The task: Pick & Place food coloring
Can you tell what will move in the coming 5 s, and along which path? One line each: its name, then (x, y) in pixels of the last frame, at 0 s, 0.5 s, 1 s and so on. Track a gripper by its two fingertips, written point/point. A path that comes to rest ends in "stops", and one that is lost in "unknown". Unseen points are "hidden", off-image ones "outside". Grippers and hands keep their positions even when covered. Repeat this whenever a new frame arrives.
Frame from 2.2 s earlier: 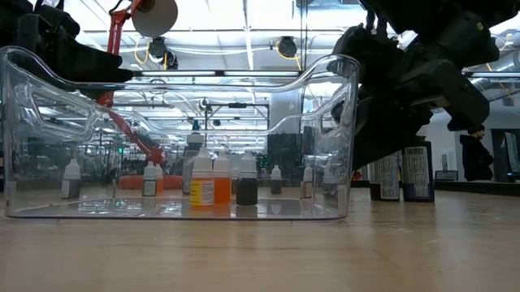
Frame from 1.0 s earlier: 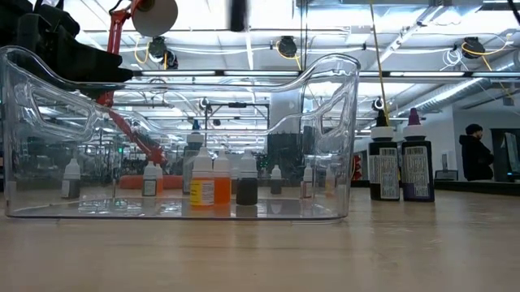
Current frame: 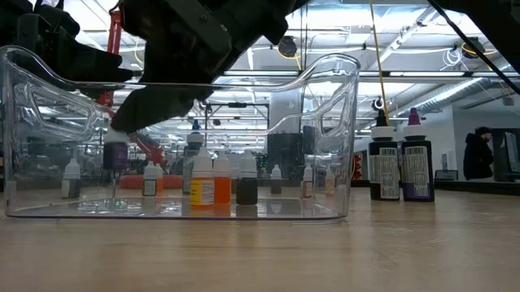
small purple food coloring bottle: (115, 146) (117, 159) (118, 179) stops
robot's right gripper: (110, 123)/(111, 124) (116, 148)/(117, 148) (113, 159)/(114, 158) (111, 154)/(119, 155) (226, 35)/(223, 46) (333, 94)/(329, 92) (335, 150)/(331, 147) (331, 167)/(326, 164) (332, 170)/(328, 168) (330, 153)/(326, 152) (362, 115)/(357, 118)

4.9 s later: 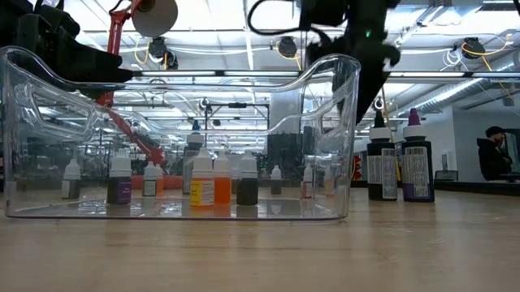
large black-capped bottle: (381, 161) (381, 161) (381, 161) (381, 161) (375, 159) (364, 156) (358, 156) (366, 165) stops
robot's right gripper: (353, 126)/(348, 128) (381, 114)/(373, 118) (381, 140)/(374, 141) (385, 144)/(378, 145) (375, 143)/(369, 143) (368, 138)/(366, 138) (357, 140)/(357, 141) (374, 158)/(374, 159) (370, 155)/(375, 154) (352, 116)/(355, 124) (332, 151)/(324, 147)

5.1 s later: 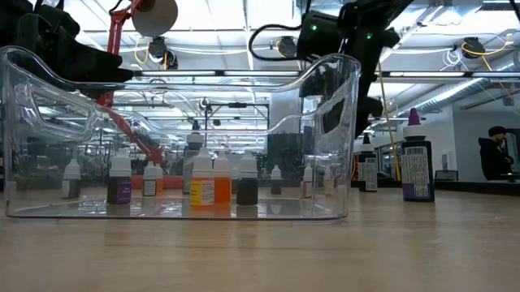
small amber food coloring bottle: (329, 180) (329, 180) (329, 180) (329, 180) (328, 180) (314, 146) (277, 43) (221, 40) (204, 101) hidden hidden
robot's right gripper: (329, 159)/(322, 154) (333, 175)/(325, 171) (333, 180)/(326, 176) (329, 179)/(324, 176) (329, 178)/(328, 177) (323, 155)/(322, 155) (279, 27)/(278, 29) (212, 33)/(211, 35) (206, 107)/(205, 108) (201, 148)/(200, 149) (216, 176)/(215, 175)

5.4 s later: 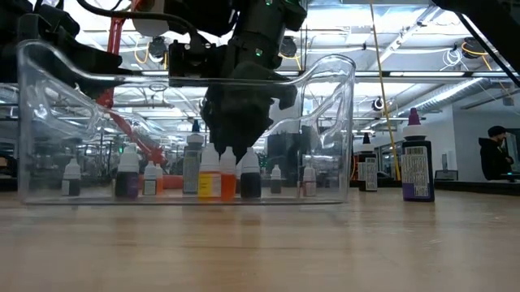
clear plastic bin: (186, 133) (189, 139) (193, 144) stops
small red food coloring bottle: (308, 182) (308, 182) (308, 182) (308, 182) (308, 182) (308, 182) (308, 182) (308, 182) (311, 182) (318, 182) (290, 89)
small orange food coloring bottle: (227, 174) (241, 184) (255, 194) stops
robot's right gripper: (216, 178)/(211, 175) (216, 181)/(210, 178) (210, 155)/(205, 153) (275, 61)/(269, 66) (319, 109)/(315, 110) (316, 156)/(311, 156) (314, 176)/(309, 174) (309, 177)/(304, 177) (305, 175)/(301, 175) (311, 174)/(309, 174) (284, 84)/(284, 85)

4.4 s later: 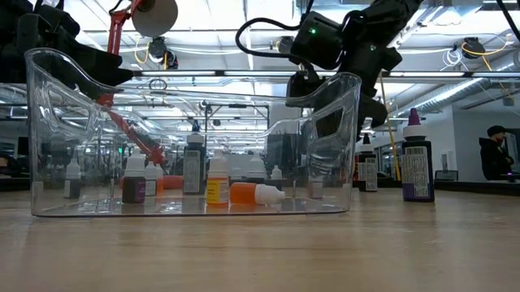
small red food coloring bottle: (314, 182) (296, 108) (276, 108) (259, 132) (248, 154) (247, 172) (247, 176) stops
small black food coloring bottle: (255, 178) (255, 178) (269, 183) (287, 189) (298, 193) stops
robot's left gripper: (136, 74)/(125, 62) (136, 75)/(125, 62) (136, 74)/(125, 62) (136, 74)/(125, 62) (136, 74)/(125, 62) (136, 74)/(125, 62) (136, 74)/(125, 62) (136, 74)/(125, 62) (136, 74)/(125, 62) (136, 67)/(125, 51) (136, 60)/(125, 43)
robot's right gripper: (309, 177)/(308, 177) (294, 101)/(293, 102) (254, 63)/(252, 64) (243, 122)/(241, 123) (240, 149)/(238, 149) (235, 158)/(234, 158) (240, 170)/(238, 169) (236, 125)/(233, 129) (304, 55)/(300, 61) (378, 84)/(376, 88) (399, 100)/(397, 104)

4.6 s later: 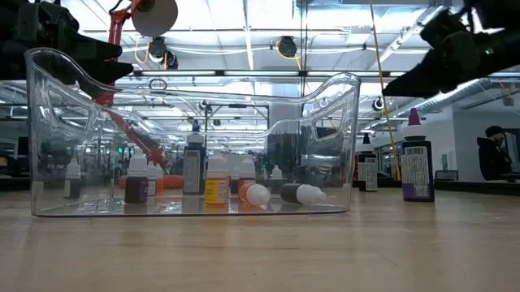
clear plastic bin: (193, 144) (193, 144) (193, 144) (197, 144) (206, 144) (214, 144) stops
small purple food coloring bottle: (137, 178) (137, 178) (137, 178) (141, 178) (147, 178) (154, 178) stops
small red food coloring bottle: (247, 177) (247, 177) (247, 177) (251, 177) (257, 178) (263, 178) stops
small yellow-labeled bottle: (216, 179) (216, 179) (216, 179) (220, 179) (227, 180) (234, 180) stops
small orange food coloring bottle: (254, 194) (254, 194) (254, 194) (262, 194) (274, 194) (286, 195) stops
small black food coloring bottle: (301, 194) (301, 194) (301, 194) (307, 194) (316, 194) (325, 194) stops
robot's left gripper: (136, 68)/(125, 52) (137, 64)/(129, 48) (131, 107)/(131, 93) (88, 138)/(84, 132) (69, 176)/(68, 180) (80, 178)/(79, 182) (84, 166)/(75, 171) (87, 168)/(77, 172) (73, 176)/(62, 180) (78, 182)/(68, 188) (77, 183)/(69, 187)
robot's right gripper: (384, 87)/(382, 91) (400, 98)/(398, 102) (398, 86)/(396, 91) stops

